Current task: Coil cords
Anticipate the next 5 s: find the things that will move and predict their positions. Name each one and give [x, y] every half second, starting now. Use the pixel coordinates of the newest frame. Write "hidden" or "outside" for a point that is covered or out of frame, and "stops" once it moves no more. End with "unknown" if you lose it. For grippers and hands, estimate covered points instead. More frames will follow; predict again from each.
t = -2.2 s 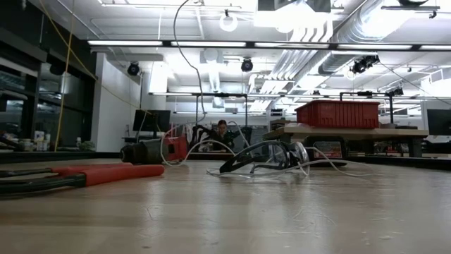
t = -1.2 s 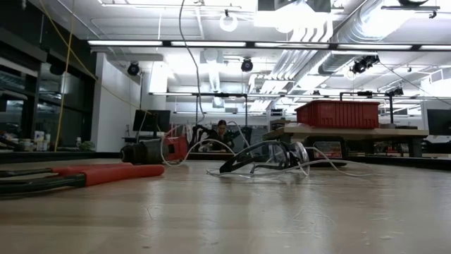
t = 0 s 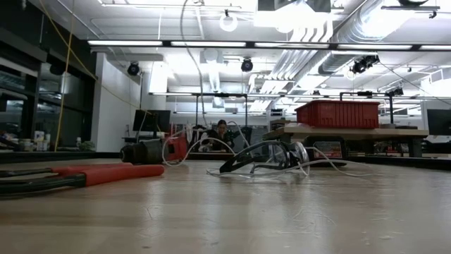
white cord: [232, 138] [234, 138] [235, 138] [237, 138] [238, 137] [239, 136] [239, 135] [239, 135] [236, 135] [237, 136] [241, 137]

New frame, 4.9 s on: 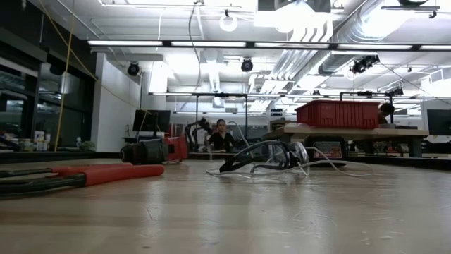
white cord: [241, 137] [241, 137] [243, 137] [245, 136] [247, 136] [249, 136] [250, 135] [245, 136] [237, 136] [230, 136] [221, 134]

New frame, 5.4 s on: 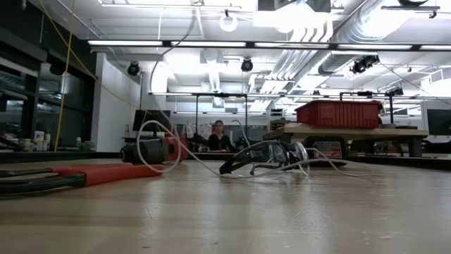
white cord: [214, 133] [213, 133] [211, 133] [211, 133] [211, 132] [211, 132] [227, 129] [238, 127] [246, 126] [254, 125] [254, 125]

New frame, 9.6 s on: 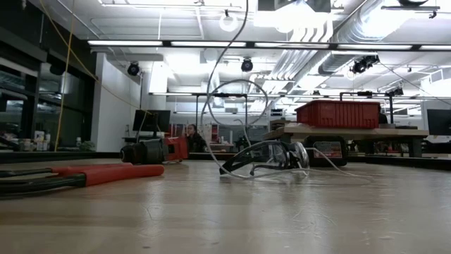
white cord: [254, 121] [260, 123] [260, 121] [261, 115] [268, 101] [280, 90] [278, 90] [278, 91] [278, 93] [298, 96] [323, 99]

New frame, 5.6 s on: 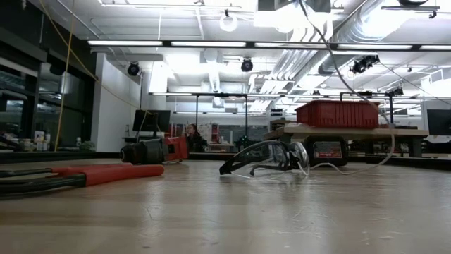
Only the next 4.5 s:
white cord: [352, 103] [342, 97] [349, 100] [335, 94] [314, 87] [317, 87] [309, 87] [302, 87] stops

